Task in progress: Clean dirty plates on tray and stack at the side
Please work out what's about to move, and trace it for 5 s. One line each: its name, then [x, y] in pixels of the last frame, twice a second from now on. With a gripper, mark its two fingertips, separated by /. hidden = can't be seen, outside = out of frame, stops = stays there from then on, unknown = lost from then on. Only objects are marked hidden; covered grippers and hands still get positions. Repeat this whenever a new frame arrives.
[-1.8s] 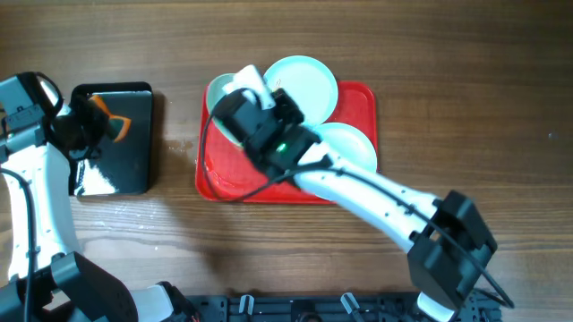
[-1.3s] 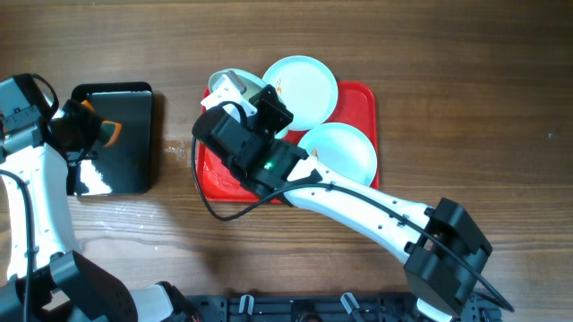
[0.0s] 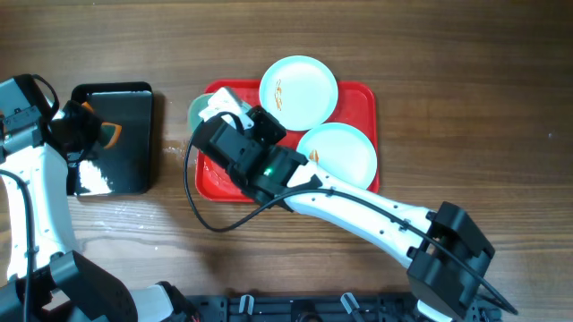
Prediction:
light blue plate: [225, 123] [256, 119] [355, 72] [394, 88] [419, 100] stops
light blue plate: [298, 93] [298, 93] [298, 93] [298, 93] [298, 93] [298, 93] [298, 93] [298, 93] [298, 93] [293, 92] [271, 105]
orange and green sponge: [101, 126] [101, 126] [101, 126] [101, 126] [101, 126] [111, 121] [122, 116] [127, 114] [131, 112] stops
robot's left gripper: [93, 126]/[93, 126] [93, 127]/[93, 127] [93, 127]/[93, 127] [93, 127]/[93, 127] [93, 128]/[93, 128] [95, 124]/[95, 124] [121, 112]/[121, 112] stops
robot's right gripper: [253, 110]/[253, 110] [296, 94]/[296, 94] [404, 67]/[404, 67] [445, 104]/[445, 104] [454, 108]/[463, 114] [392, 67]/[405, 79] [327, 82]/[364, 88] [328, 46]/[367, 55] [322, 81]/[343, 85] [324, 93]/[334, 95] [302, 105]/[302, 105]

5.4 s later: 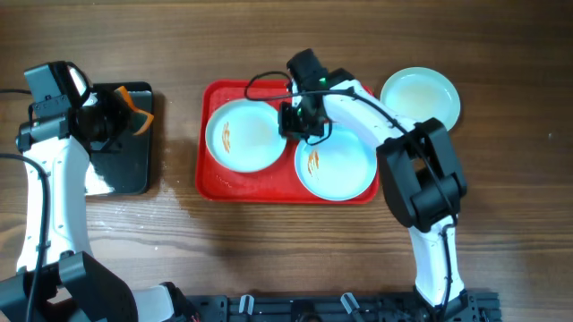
light blue plate: [246, 136] [250, 146] [252, 150] [252, 150] [252, 150] [252, 150] [251, 151] [251, 152] [252, 154] [251, 154] [253, 144]
orange and green sponge: [134, 111] [179, 108] [225, 132] [238, 141] [243, 146] [248, 151] [228, 148] [239, 148] [237, 155] [221, 150] [217, 133]
robot's left gripper: [126, 111]/[126, 111] [172, 107]/[172, 107] [225, 129]/[226, 129] [246, 137]/[246, 137] [253, 144]/[253, 144] [242, 150]/[242, 150] [217, 145]/[217, 145] [233, 133]/[233, 133] [241, 152]/[241, 152] [208, 154]/[209, 154] [202, 119]/[203, 119]
robot's right gripper: [284, 137]/[284, 137] [288, 147]/[288, 147] [290, 150]/[290, 150] [290, 150]/[290, 150] [290, 150]/[290, 150] [290, 150]/[290, 150] [289, 151]/[289, 151] [288, 151]/[289, 151] [289, 152]/[289, 152] [285, 153]/[286, 153] [287, 149]/[287, 149]

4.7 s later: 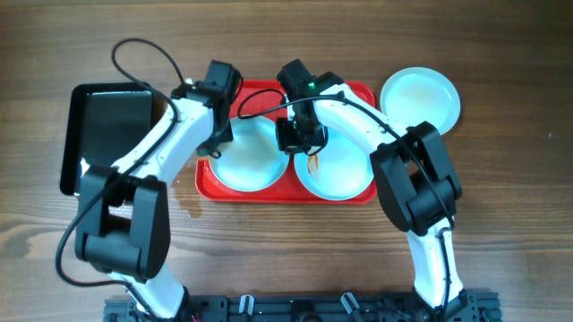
light blue plate: [250, 153] [255, 139] [295, 80] [292, 69] [286, 76] [292, 97] [381, 63] [399, 80] [416, 98] [420, 102] [420, 102]
orange and green sponge: [213, 143] [220, 127] stops
robot's left gripper: [202, 137]/[202, 137] [215, 121]/[215, 121] stops
robot's right gripper: [287, 152]/[287, 152] [296, 130]/[296, 130] [332, 72]/[333, 72] [326, 61]/[327, 61] [317, 68]/[317, 67] [326, 86]/[326, 86] [422, 77]/[423, 78] [460, 109]/[461, 110] [430, 105]/[442, 119] [347, 130]/[374, 133] [352, 142]/[374, 140]

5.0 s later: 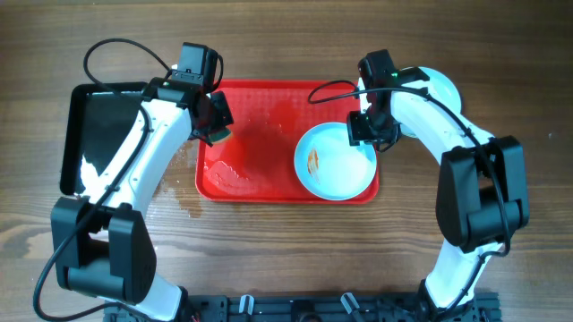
light blue plate: [336, 161] [329, 162] [286, 161] [277, 160] [276, 160] [272, 148] [269, 143] [267, 145] stops
orange and green sponge: [218, 128] [218, 128] [218, 128] [218, 128] [218, 128] [221, 126] [233, 129] [247, 135] [259, 143] [267, 146] [254, 145]
robot's left gripper: [214, 120]/[214, 120] [214, 120]/[214, 120] [214, 120]/[214, 120] [214, 119]/[214, 119] [214, 119]/[214, 119] [218, 119]/[218, 119] [239, 122]/[239, 122] [249, 129]/[250, 129] [260, 138]/[260, 138] [270, 142]/[270, 142] [247, 141]/[247, 141]
robot's right gripper: [352, 142]/[374, 140] [349, 155]/[365, 154] [313, 148]/[323, 148] [322, 138]/[332, 139] [309, 154]/[315, 154] [311, 146]/[311, 146] [306, 135]/[306, 135] [304, 142]/[304, 142] stops

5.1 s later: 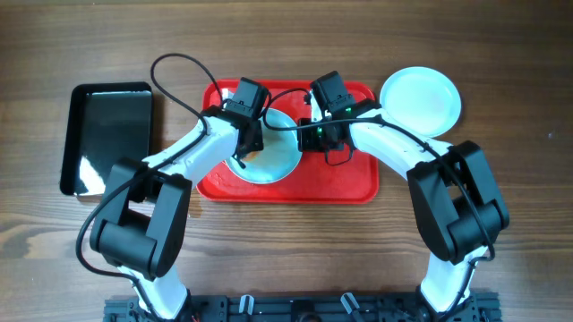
light blue plate: [262, 146] [262, 148] [263, 150] [263, 155] [261, 152] [262, 148] [262, 148] [262, 148] [262, 148] [278, 133] [321, 121]
orange and green sponge: [250, 144] [235, 140] [255, 143] [256, 152] [237, 151] [245, 133] [260, 145] [249, 140] [230, 125] [219, 121] [216, 120]
robot's left gripper: [238, 139]/[238, 139] [227, 126]/[228, 126] [256, 130]/[256, 130] [253, 152]/[253, 152] [223, 149]/[223, 149] [243, 126]/[243, 126] [261, 143]/[262, 143] [232, 142]/[232, 142] [214, 120]/[214, 120] [208, 112]/[208, 112] [210, 112]/[211, 112]
robot's right gripper: [301, 143]/[302, 143] [301, 144]/[301, 144] [301, 144]/[301, 144] [301, 145]/[301, 145] [300, 145]/[301, 145] [301, 144]/[301, 144] [301, 144]/[301, 144] [301, 144]/[301, 144] [301, 145]/[301, 145] [315, 130]/[315, 130] [358, 82]/[358, 81]

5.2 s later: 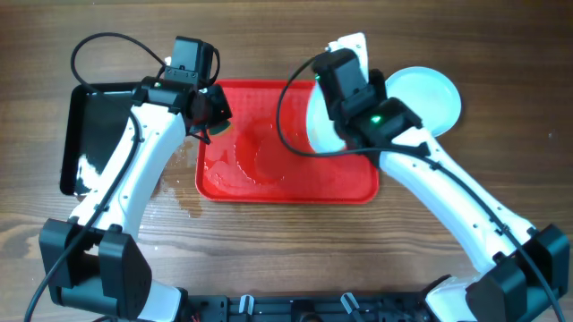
light blue plate: [339, 116] [330, 137] [330, 137] [330, 137] [330, 137] [330, 137] [330, 137] [325, 138] [296, 140] [282, 140] [282, 140]
robot's right gripper: [357, 76]/[357, 76] [346, 82]/[356, 80] [357, 110]/[386, 113] [345, 137]/[356, 138] [335, 131]/[346, 132] [362, 113]/[378, 114] [360, 128]/[373, 130] [353, 141]/[365, 141] [319, 147]/[328, 146] [315, 142]/[324, 142] [318, 143]/[322, 143]

